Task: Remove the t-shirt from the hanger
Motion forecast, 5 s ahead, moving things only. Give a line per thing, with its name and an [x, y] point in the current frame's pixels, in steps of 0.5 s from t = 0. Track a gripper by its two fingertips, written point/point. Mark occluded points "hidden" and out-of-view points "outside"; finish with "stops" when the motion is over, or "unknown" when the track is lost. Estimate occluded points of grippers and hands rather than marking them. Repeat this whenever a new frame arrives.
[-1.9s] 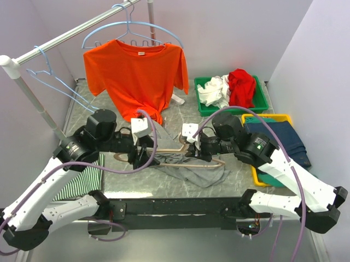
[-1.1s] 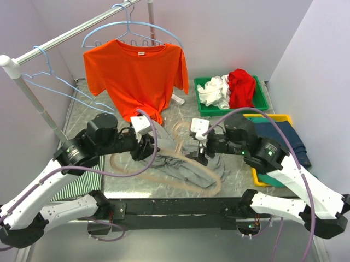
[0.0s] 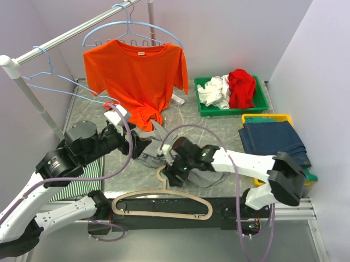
beige plastic hanger: [162, 200] [162, 200] [162, 199] [162, 198] [165, 196] [171, 183] [180, 170] [186, 166] [187, 166] [188, 163] [181, 151]
robot's left gripper: [136, 126]/[151, 139] [130, 122]/[148, 135] [126, 121]/[145, 133] [124, 120]/[144, 132] [122, 118]/[142, 128] [124, 116]/[144, 126] [141, 120]/[157, 131] [150, 123]/[160, 134] [151, 129]/[161, 140] [152, 132]/[160, 139] [157, 140]/[157, 140]
robot's right gripper: [170, 186]/[174, 175] [166, 194]/[169, 185] [164, 193]/[167, 186] [166, 191]/[168, 187] [169, 189]/[169, 188] [176, 175]/[177, 173] [192, 159]/[194, 157] [197, 160]/[198, 157] [198, 159]/[200, 157] [200, 157]/[202, 154] [200, 154]/[202, 152]

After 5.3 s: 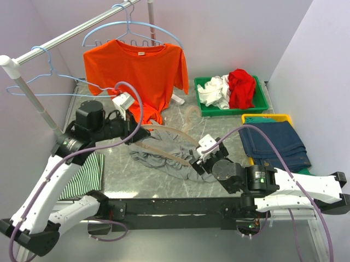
beige plastic hanger: [174, 142] [139, 114] [101, 86] [77, 72] [72, 63] [80, 65] [88, 64] [95, 64] [95, 64] [97, 62] [99, 60]
robot's left gripper: [150, 133]/[150, 133] [107, 120]/[108, 120] [73, 110]/[74, 110] [52, 84]/[52, 84] [60, 78]/[61, 77] [68, 77]/[69, 76] [78, 76]/[79, 76] [70, 88]/[92, 82] [61, 92]/[85, 86] [29, 103]/[53, 92] [27, 108]/[52, 94]
robot's right gripper: [193, 155]/[208, 143] [189, 144]/[210, 133] [183, 142]/[204, 131] [182, 143]/[202, 131] [182, 142]/[202, 131] [178, 140]/[198, 128] [168, 127]/[189, 116] [162, 121]/[183, 109] [171, 93]/[193, 85] [121, 94]/[141, 74] [97, 105]/[116, 83]

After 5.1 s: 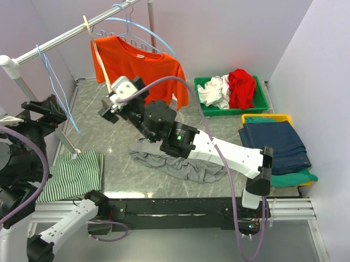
orange t-shirt: [140, 81] [138, 80] [137, 80] [137, 80] [137, 80] [135, 80] [136, 83] [136, 85] [139, 83] [143, 83] [172, 112]
blue wire hanger: [133, 42] [133, 41] [133, 40] [133, 40] [133, 40] [130, 41] [129, 43] [128, 44] [130, 42] [133, 46] [156, 103]
robot's left gripper: [28, 109]/[53, 94] [41, 107]/[66, 95] [49, 103]/[75, 94] [55, 102]/[81, 94] [63, 101]/[88, 94] [66, 100]/[91, 93] [66, 101]/[92, 94] stops
robot's right gripper: [104, 99]/[125, 80] [164, 57]/[183, 49] [160, 50]/[170, 41] [149, 55]/[157, 46] [151, 47]/[160, 38] [154, 52]/[156, 50] [155, 58]/[157, 56] [154, 63]/[154, 63] [154, 63]/[154, 63] [159, 53]/[159, 53] [167, 73]/[167, 73]

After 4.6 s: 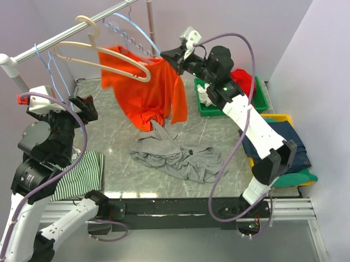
orange t-shirt: [145, 87] [172, 113] [170, 123] [169, 129] [168, 129] [169, 126] [171, 124] [171, 132] [171, 142] [173, 145] [169, 147]
blue wire hanger: [137, 56] [156, 106] [160, 123] [161, 132] [161, 132] [163, 127] [165, 119] [160, 127] [154, 138] [155, 145] [151, 147]
robot's left gripper: [65, 102]/[90, 95] [67, 102]/[93, 96] [93, 108]/[116, 108] [104, 112]/[126, 115] [103, 112]/[125, 115] [103, 112]/[125, 115] [104, 113]/[126, 116] [108, 113]/[129, 118] [129, 130]/[140, 150] [145, 136]/[148, 160] [152, 130]/[155, 149]
robot's right gripper: [160, 54]/[160, 54] [167, 75]/[167, 75] [175, 113]/[175, 113] [175, 136]/[184, 127] [172, 141]/[179, 132] [172, 140]/[177, 133] [174, 132]/[174, 132] [174, 134]/[174, 134] [171, 145]/[171, 145] [172, 150]/[172, 150] [168, 154]/[168, 154]

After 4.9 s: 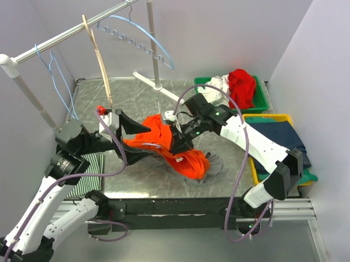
orange t-shirt: [170, 147] [168, 147] [162, 150] [157, 151] [154, 149] [150, 146] [147, 146] [147, 146] [143, 147] [142, 149] [141, 152]
blue wire hanger: [152, 147] [147, 145] [142, 150] [137, 154] [132, 151] [129, 148] [129, 147] [130, 150] [126, 151] [130, 148] [141, 137]
robot's left gripper: [151, 130]/[154, 151] [161, 137]/[164, 150] [162, 138]/[162, 138] [153, 132]/[153, 132] [144, 129]/[144, 129] [137, 115]/[137, 115] [131, 114]/[131, 114] [138, 129]/[138, 129] [129, 130]/[129, 130] [130, 130]/[130, 130] [136, 113]/[136, 113]
robot's right gripper: [169, 155]/[169, 155] [165, 151]/[165, 151] [165, 154]/[165, 154] [169, 135]/[173, 125] [179, 126]/[189, 115] [177, 135]/[189, 124] [175, 130]/[180, 126] [183, 114]/[183, 114] [183, 118]/[183, 118] [177, 124]/[177, 124] [174, 136]/[174, 136]

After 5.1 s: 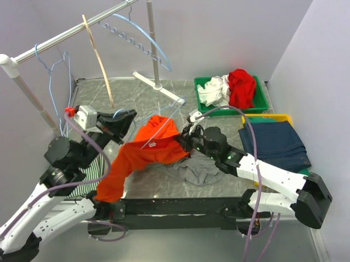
orange t-shirt: [141, 153] [148, 153] [152, 159] [153, 163] stops
blue wire hanger: [143, 134] [151, 115] [158, 107] [156, 118] [146, 143] [139, 158] [136, 162] [133, 159] [144, 145] [148, 119] [138, 62]
robot's left gripper: [136, 111]/[136, 111] [147, 95]/[147, 95] [146, 85]/[146, 85] [149, 87]/[149, 87] [153, 116]/[153, 116] [150, 136]/[150, 136] [149, 140]/[149, 140] [145, 136]/[145, 136] [107, 112]/[127, 123] [70, 114]/[94, 110] [67, 114]/[91, 110]
robot's right gripper: [174, 136]/[174, 136] [178, 136]/[178, 136] [177, 139]/[177, 139] [177, 142]/[188, 136] [191, 140]/[201, 122] [175, 156]/[178, 139] [175, 157]/[176, 143] [172, 157]/[172, 157] [178, 152]/[178, 152] [181, 137]/[181, 137] [172, 92]/[172, 92]

